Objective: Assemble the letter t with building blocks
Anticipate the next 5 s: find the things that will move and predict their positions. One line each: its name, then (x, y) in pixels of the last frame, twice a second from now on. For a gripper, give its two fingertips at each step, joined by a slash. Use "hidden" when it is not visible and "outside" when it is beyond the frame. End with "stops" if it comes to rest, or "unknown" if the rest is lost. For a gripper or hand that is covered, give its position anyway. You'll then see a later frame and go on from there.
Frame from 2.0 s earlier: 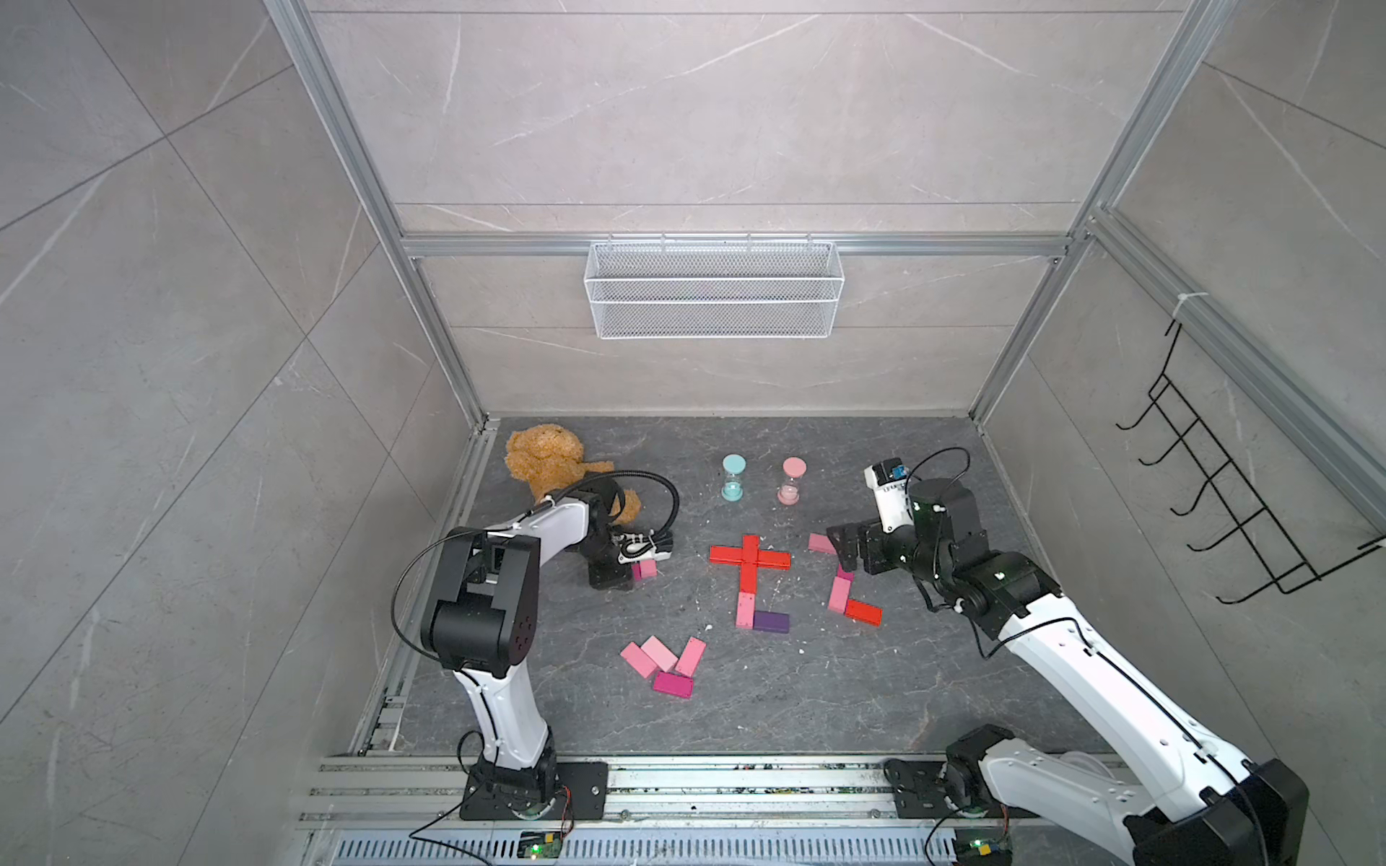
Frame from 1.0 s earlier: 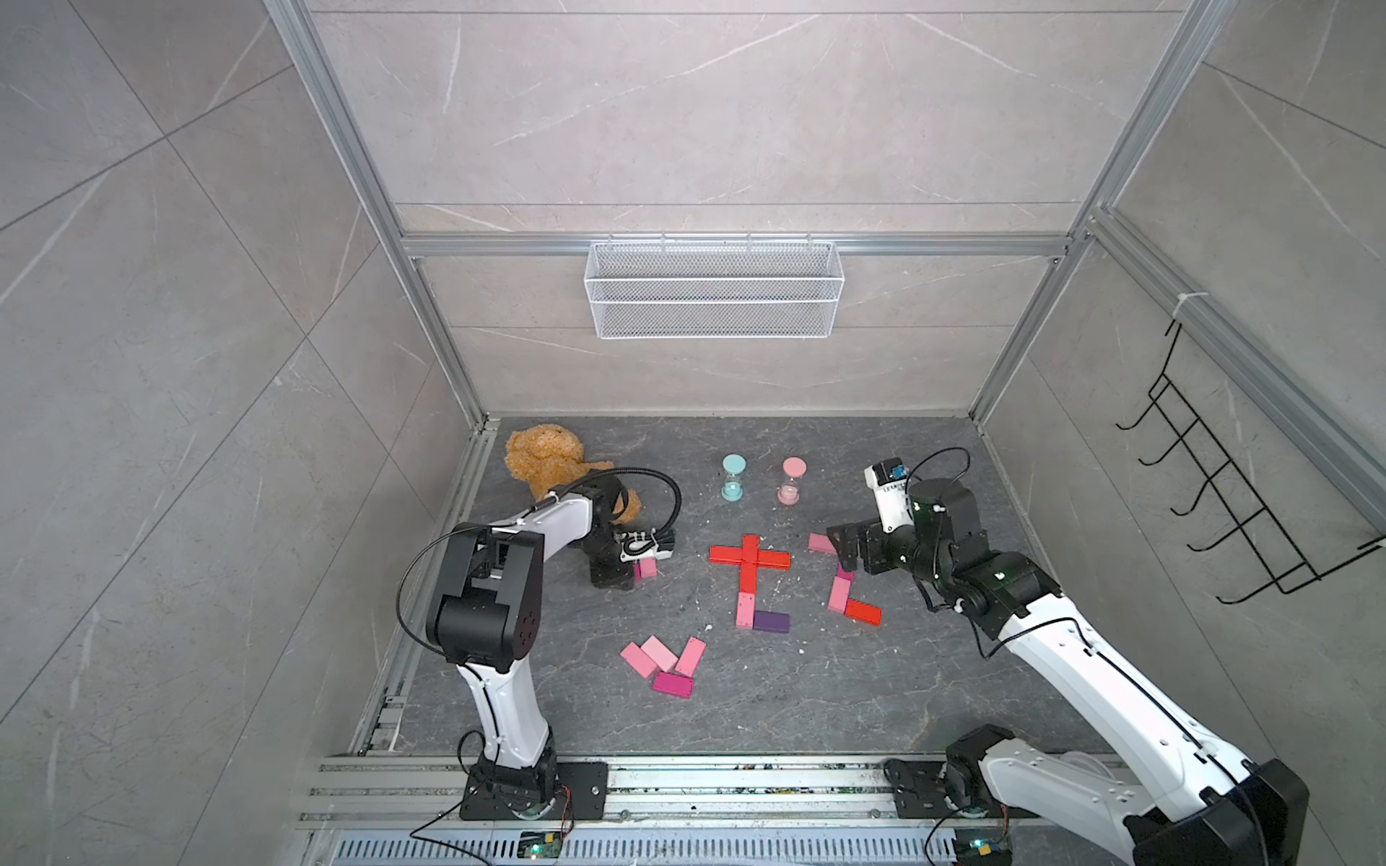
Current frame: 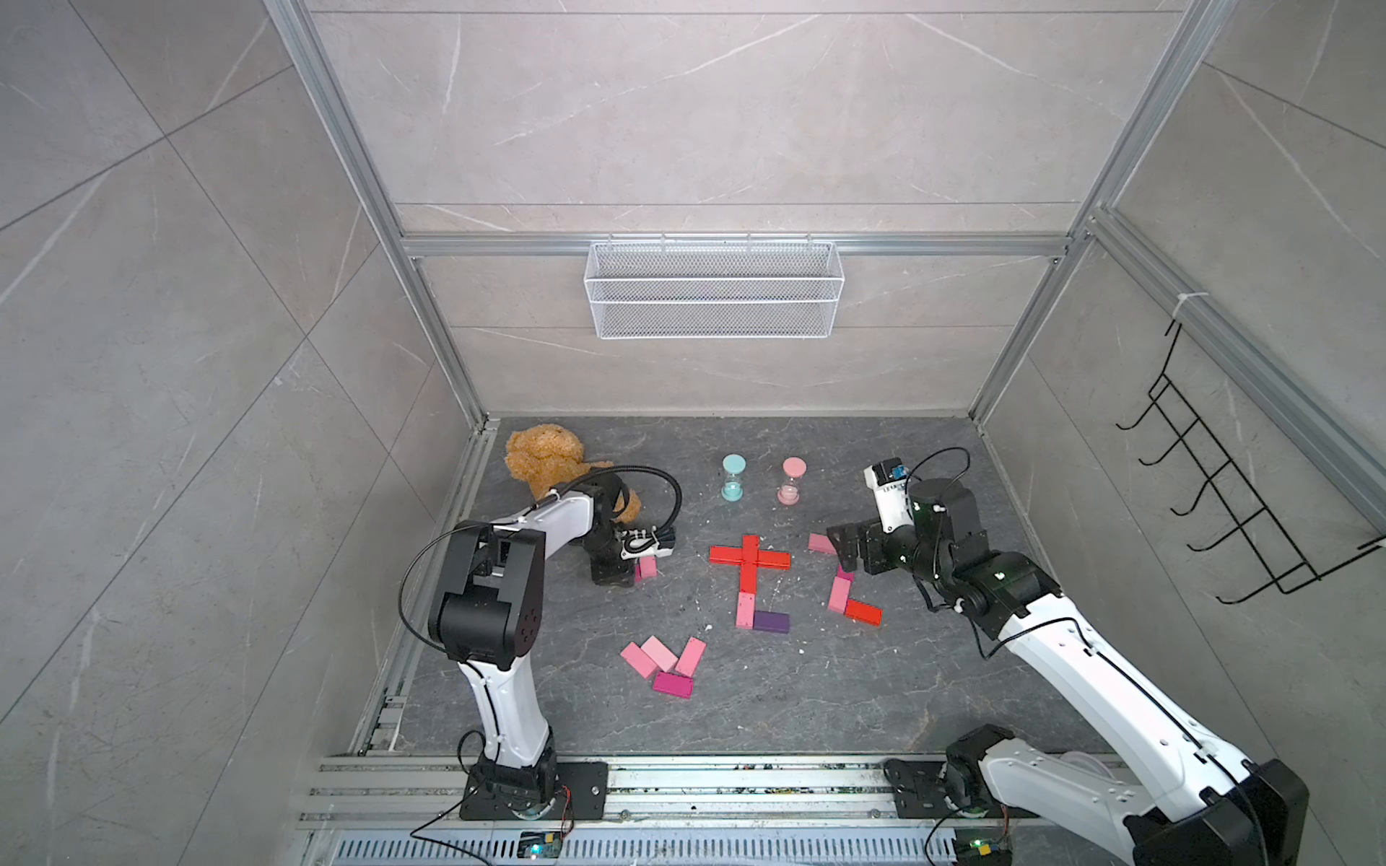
robot's left gripper: (626, 566)/(628, 584) (626, 565)/(629, 583) (626, 565)/(629, 583) (626, 564)/(629, 582) (626, 561)/(629, 582) (622, 553)/(626, 582) (618, 538)/(622, 569) (654, 577)/(650, 608) (657, 648)/(648, 676) (666, 643)/(656, 671) (666, 639)/(656, 665)

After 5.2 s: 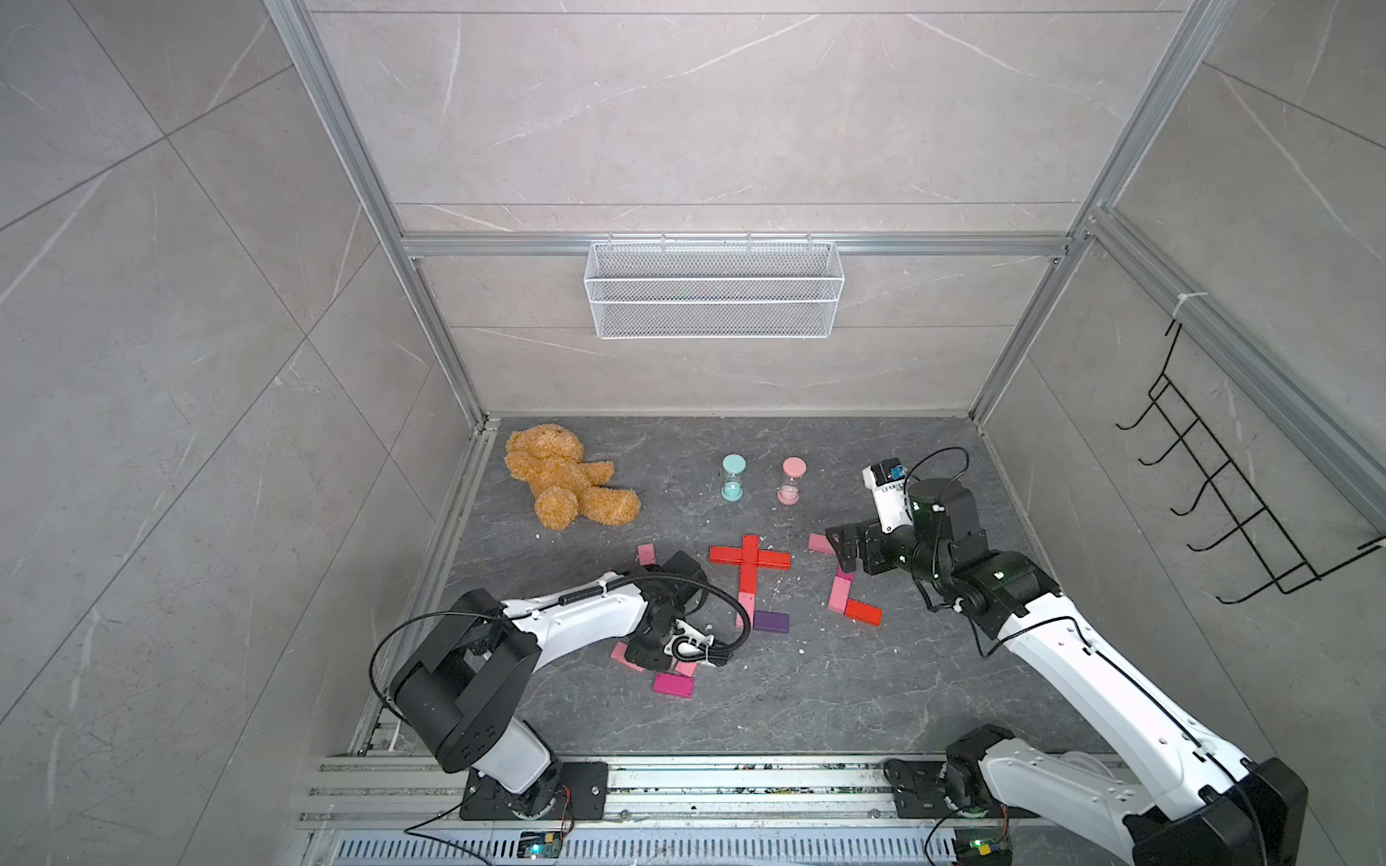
robot's left gripper: (665, 637)/(657, 661) (664, 628)/(661, 643) (677, 540)/(679, 553) (676, 539)/(679, 551) (675, 550)/(678, 562) (673, 556)/(676, 568) stops

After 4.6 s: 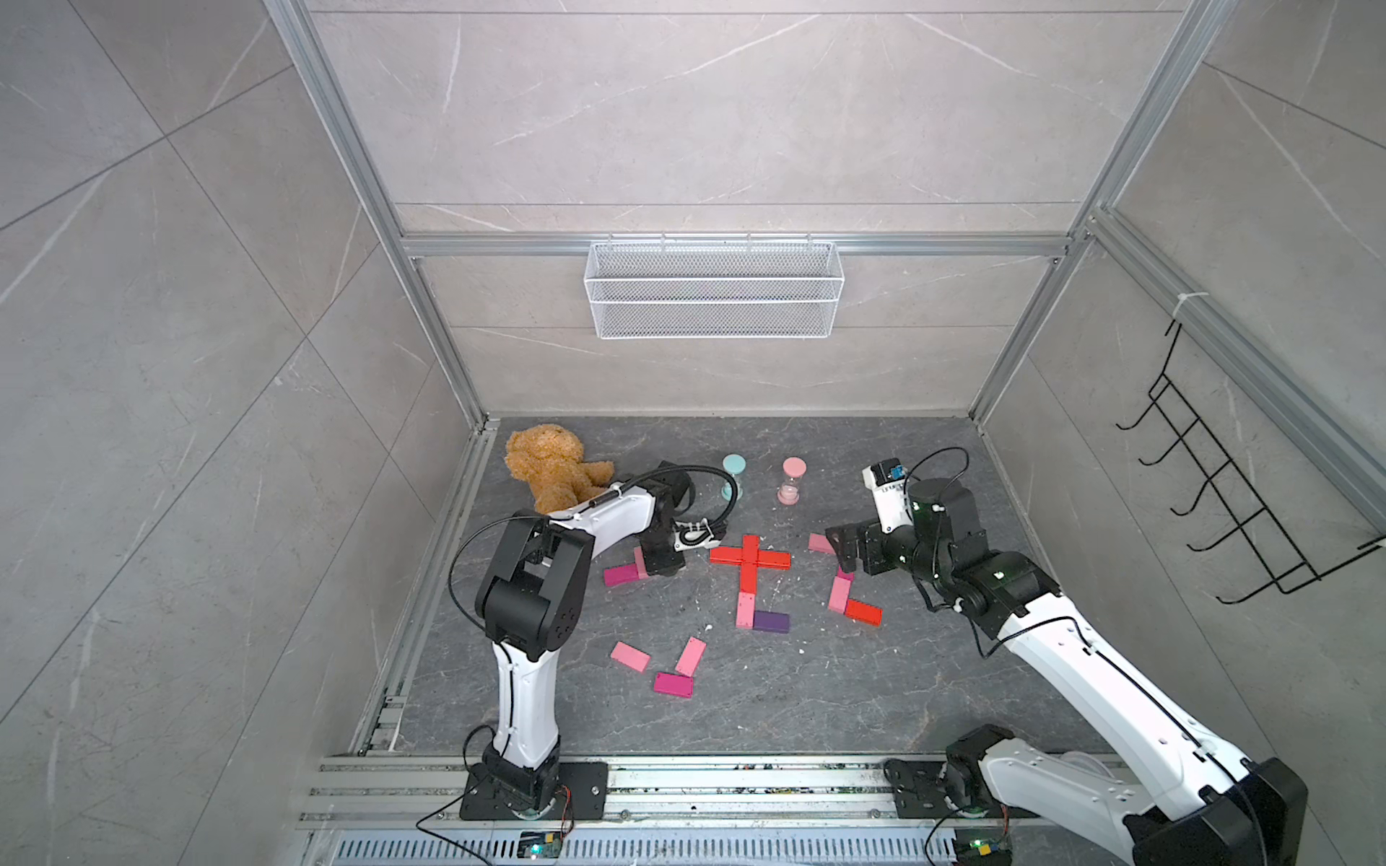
robot's left gripper: (668, 556)/(672, 573) (666, 550)/(672, 574) (670, 524)/(681, 550) (649, 519)/(673, 542) (616, 591)/(642, 591) (611, 640)/(638, 630) (660, 574)/(683, 570) (673, 545)/(694, 544) (668, 554)/(690, 554) stops

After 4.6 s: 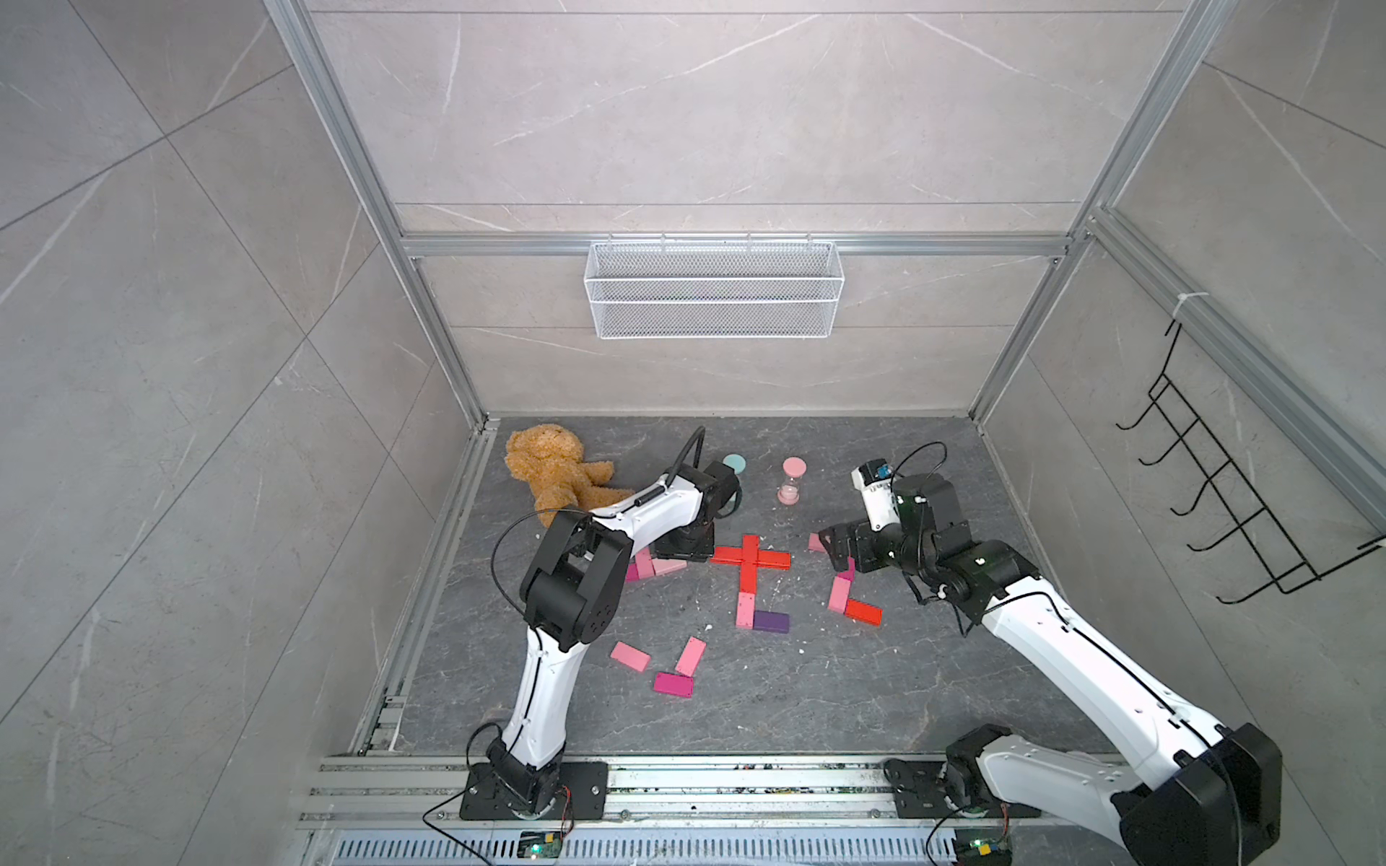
robot's left gripper: (667, 555)/(688, 556) (663, 553)/(684, 556) (662, 547)/(690, 551) (641, 588)/(676, 586) (610, 678)/(642, 662) (623, 674)/(650, 651) (622, 667)/(648, 642) (611, 664)/(630, 647) (640, 633)/(642, 632) (627, 639)/(648, 630) (619, 646)/(642, 637)

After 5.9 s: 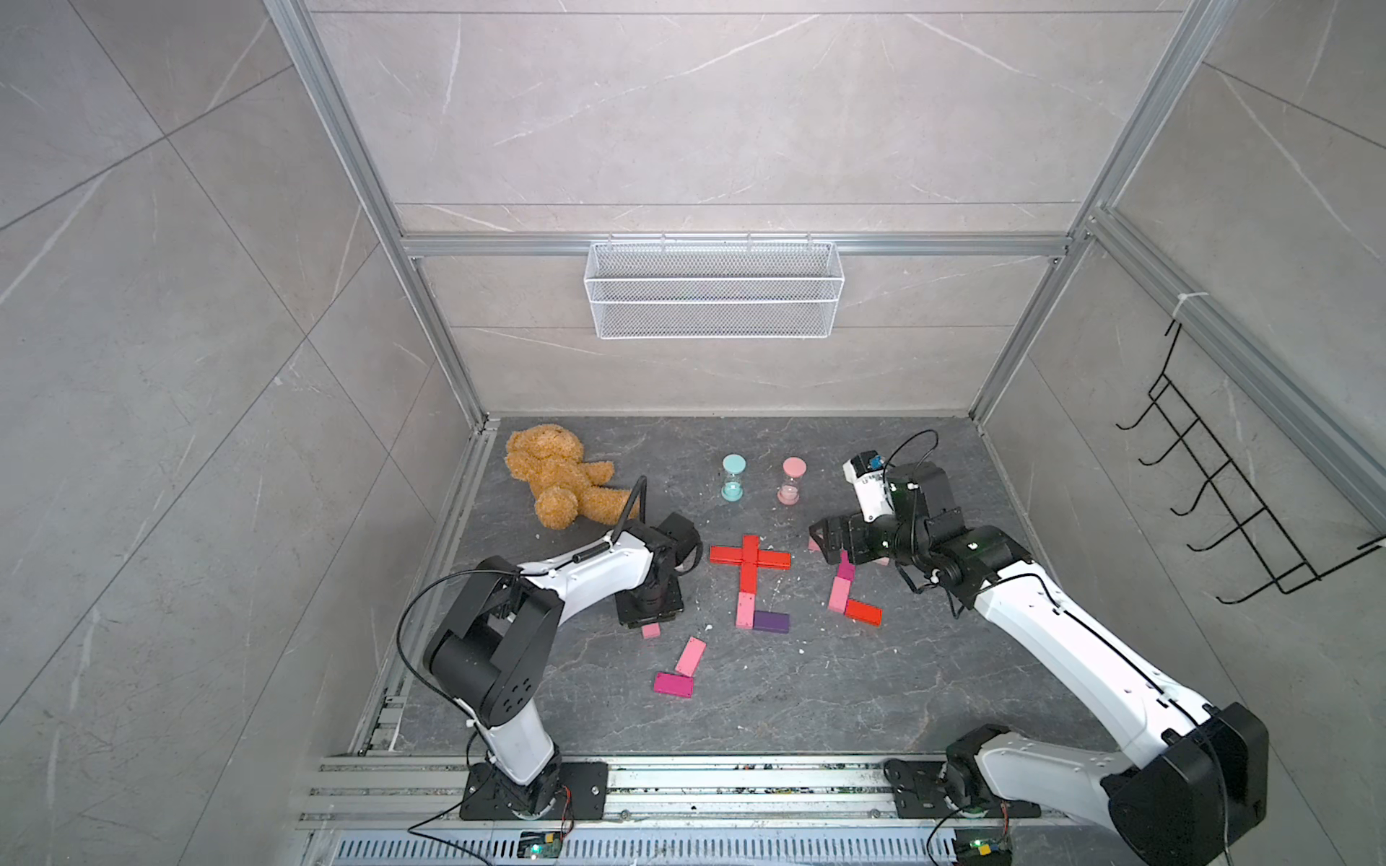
robot's left gripper: (641, 621)/(657, 617) (644, 607)/(660, 604) (640, 601)/(657, 597) (637, 600)/(656, 596) (639, 597)/(656, 594) stops

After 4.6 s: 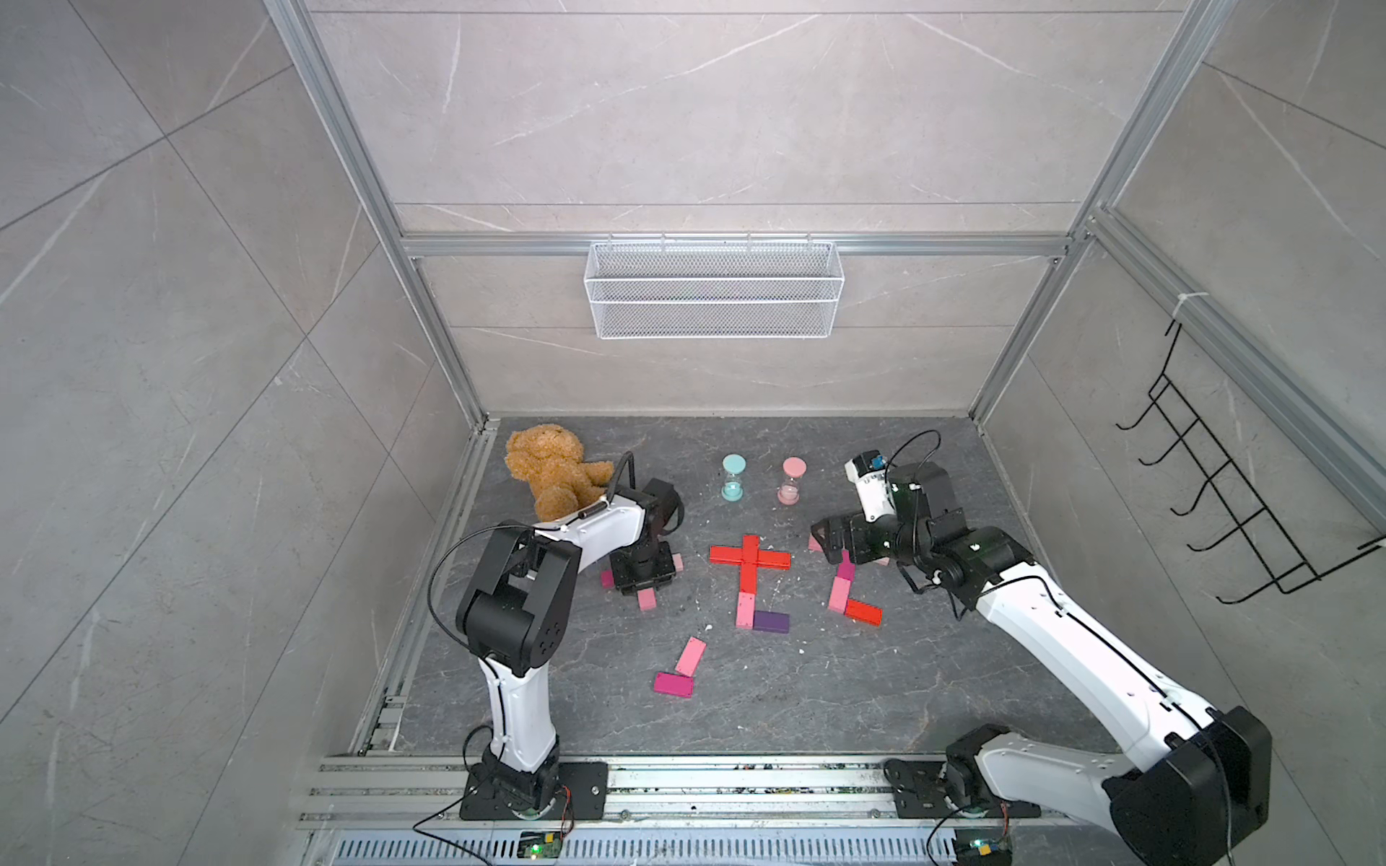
pink block: (691, 656) (691, 656) (691, 656) (691, 656) (691, 656) hidden (691, 656) (650, 647) (654, 634) stops
robot's left gripper: (639, 593)/(660, 588) (639, 593)/(661, 586) (635, 588)/(663, 581) (649, 579)/(683, 579) (687, 642)/(720, 651) (678, 661)/(706, 667) (684, 662)/(700, 664) (641, 653)/(656, 649) (647, 639)/(662, 636) stops

